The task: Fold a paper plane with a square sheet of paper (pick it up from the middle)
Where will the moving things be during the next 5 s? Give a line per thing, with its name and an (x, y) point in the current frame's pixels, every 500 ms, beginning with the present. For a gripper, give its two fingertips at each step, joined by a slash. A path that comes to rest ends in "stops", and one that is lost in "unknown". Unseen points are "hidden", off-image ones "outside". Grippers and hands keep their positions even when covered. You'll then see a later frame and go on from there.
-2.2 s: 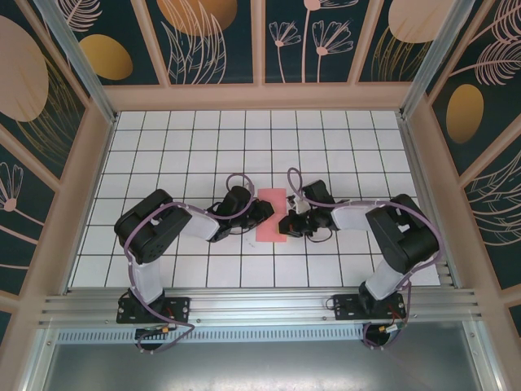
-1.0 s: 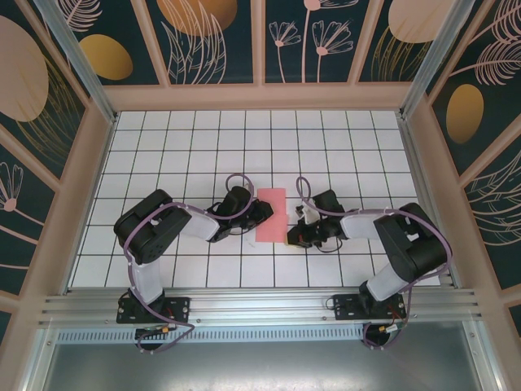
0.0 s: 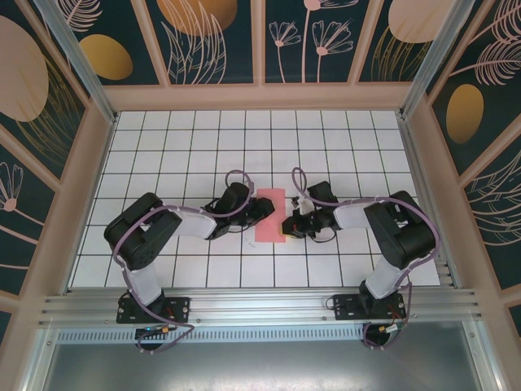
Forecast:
robot's left gripper: (268, 212)/(274, 208) (276, 218)/(280, 216) (272, 220)/(276, 217) (262, 214)/(268, 211) (251, 208)/(258, 203) (262, 201)/(265, 199) (264, 209)/(266, 207) (263, 212)/(266, 211) stops
robot's right gripper: (281, 233)/(281, 233) (281, 233)/(281, 233) (281, 233)/(281, 233) (279, 233)/(280, 233) (279, 232)/(279, 232) (279, 212)/(287, 214) (279, 212)/(289, 216) (278, 214)/(287, 217) (274, 214)/(282, 217) (273, 214)/(279, 216) (274, 219)/(277, 221)

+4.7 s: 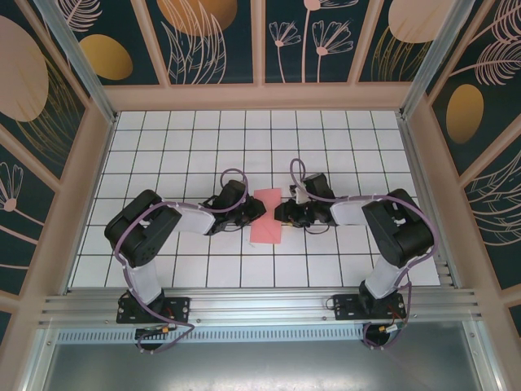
pink paper sheet: (266, 216) (265, 215) (288, 183) (289, 207) (265, 217) (265, 217) (264, 218) (267, 224) (270, 226) (272, 225) (274, 224)
robot's left gripper: (261, 212)/(264, 209) (261, 208)/(265, 205) (233, 183)/(242, 177) (197, 191)/(205, 184) (189, 196)/(196, 188) (235, 207)/(238, 206) (254, 210)/(257, 208) (254, 213)/(259, 209) (254, 220)/(260, 217) (261, 216)/(267, 214) (264, 215)/(270, 214)
robot's right gripper: (273, 217)/(279, 220) (274, 219)/(275, 219) (292, 191)/(292, 191) (293, 206)/(293, 206) (252, 230)/(261, 226) (269, 210)/(269, 210) (267, 236)/(267, 236) (264, 243)/(264, 243) (275, 217)/(280, 221) (290, 225)/(299, 230) (286, 229)/(292, 233)

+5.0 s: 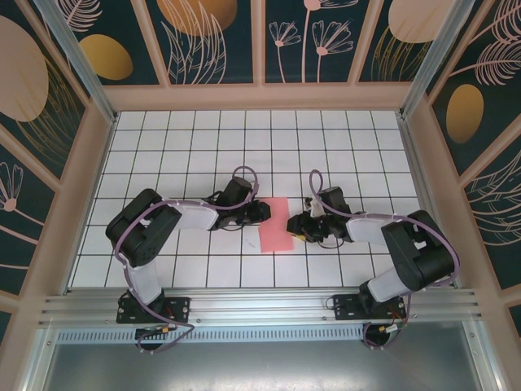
robot's left gripper: (264, 215)/(270, 214) (263, 215)/(270, 214) (269, 223)/(282, 228) (272, 235)/(287, 246) (280, 237)/(282, 239) (277, 239)/(277, 239) (276, 238)/(276, 239) (276, 239)/(277, 239) (271, 234)/(272, 235) (269, 229)/(270, 230) (266, 227)/(267, 227)
robot's right gripper: (286, 229)/(292, 233) (287, 228)/(287, 228) (287, 223)/(287, 223) (286, 223)/(286, 223) (287, 223)/(287, 223) (287, 218)/(291, 222) (286, 197)/(288, 198) (280, 210)/(281, 211) stops

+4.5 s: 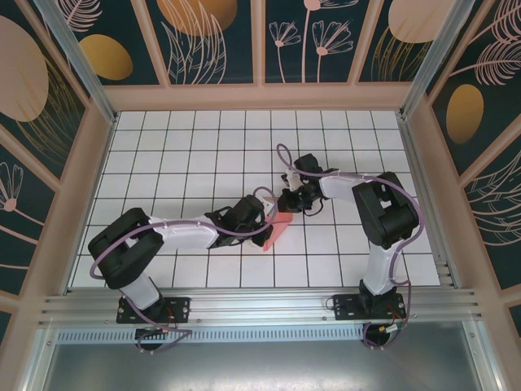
robot's right gripper: (279, 210)/(280, 210) (279, 210)/(280, 210) (278, 210)/(279, 210) (278, 210)/(279, 210) (278, 210)/(279, 210) (278, 210)/(280, 210) (278, 210)/(280, 210) (278, 210)/(280, 210) (279, 197)/(283, 198) (287, 218)/(287, 219) (279, 220)/(279, 220)

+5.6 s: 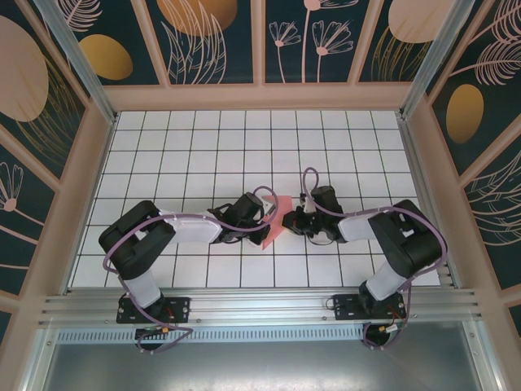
robot's right gripper: (281, 223)/(281, 224) (282, 206)/(283, 206) (283, 208)/(284, 208) (283, 207)/(283, 207) (283, 207)/(283, 207) (283, 207)/(283, 207) (283, 203)/(286, 204) (280, 217)/(280, 217) (276, 228)/(276, 228) (274, 225)/(274, 225) (273, 235)/(274, 235)

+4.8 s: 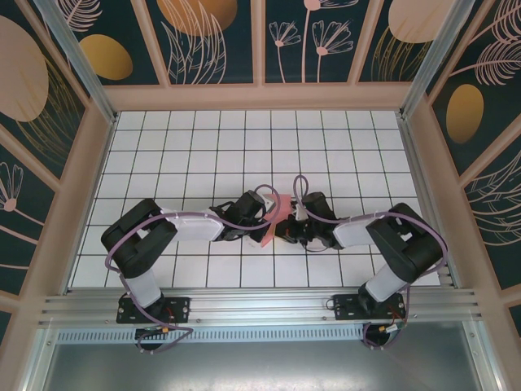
robot's right gripper: (273, 233)/(273, 233) (272, 235)/(272, 235) (269, 240)/(269, 240) (265, 241)/(265, 241) (265, 243)/(266, 243) (263, 243)/(263, 243) (264, 243)/(264, 243) (273, 229)/(273, 229) (278, 222)/(278, 222) (281, 222)/(281, 222) (287, 215)/(287, 216)

